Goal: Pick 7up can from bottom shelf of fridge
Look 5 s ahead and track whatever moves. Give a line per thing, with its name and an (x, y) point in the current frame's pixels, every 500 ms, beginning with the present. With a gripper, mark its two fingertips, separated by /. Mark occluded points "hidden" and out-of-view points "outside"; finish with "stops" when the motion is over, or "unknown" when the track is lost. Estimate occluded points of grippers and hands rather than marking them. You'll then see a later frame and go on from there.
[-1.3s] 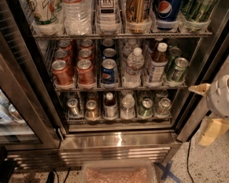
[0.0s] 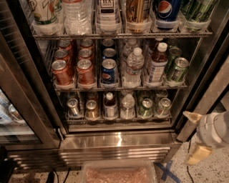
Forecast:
robot gripper: (184, 113)/(187, 163) (180, 115)/(181, 163) (176, 118)/(175, 163) (173, 120)/(169, 161) (173, 121)/(164, 154) (172, 122)/(158, 147) (174, 119)/(156, 144) (176, 116)/(155, 143) (179, 115)/(155, 145) (171, 117)/(156, 136) (167, 118)/(159, 127)

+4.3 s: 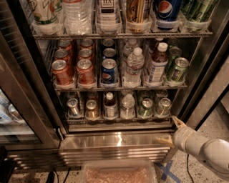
robot gripper: (172, 117)/(156, 139) (168, 118)/(158, 130) (168, 118)/(160, 126) (168, 115)/(155, 125) (167, 114)/(155, 123) (169, 113)/(155, 120) (170, 112)/(155, 117) (172, 110)/(155, 116) (174, 107)/(156, 113) (174, 105)/(156, 111) (172, 104)/(155, 108)

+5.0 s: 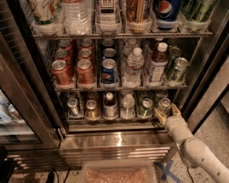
white and green 7up can: (163, 107) (163, 107) (163, 107) (163, 107) (163, 107) (164, 106) (166, 103) (167, 104) (167, 109) (168, 113) (166, 114)
second 7up can: (160, 97) (160, 97) (160, 97) (160, 97) (160, 97) (160, 97) (160, 98) (161, 100) (162, 105) stops
robot gripper: (172, 104)/(155, 108) (173, 103)/(155, 107) (172, 104)/(155, 107) (172, 104)/(155, 107) (172, 104)/(155, 107) (172, 104)/(155, 106) (174, 102)/(157, 103) (175, 102)/(157, 105) (175, 106)/(158, 113) (175, 109)/(159, 118) (173, 110)/(158, 121)

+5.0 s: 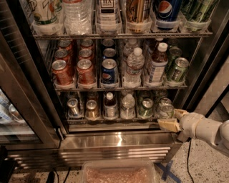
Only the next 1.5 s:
white and green 7up can: (166, 114) (161, 118) (149, 123) (141, 126)
robot gripper: (173, 110)/(158, 121) (168, 112)/(154, 125) (155, 114)/(143, 133) (146, 115)/(135, 138)

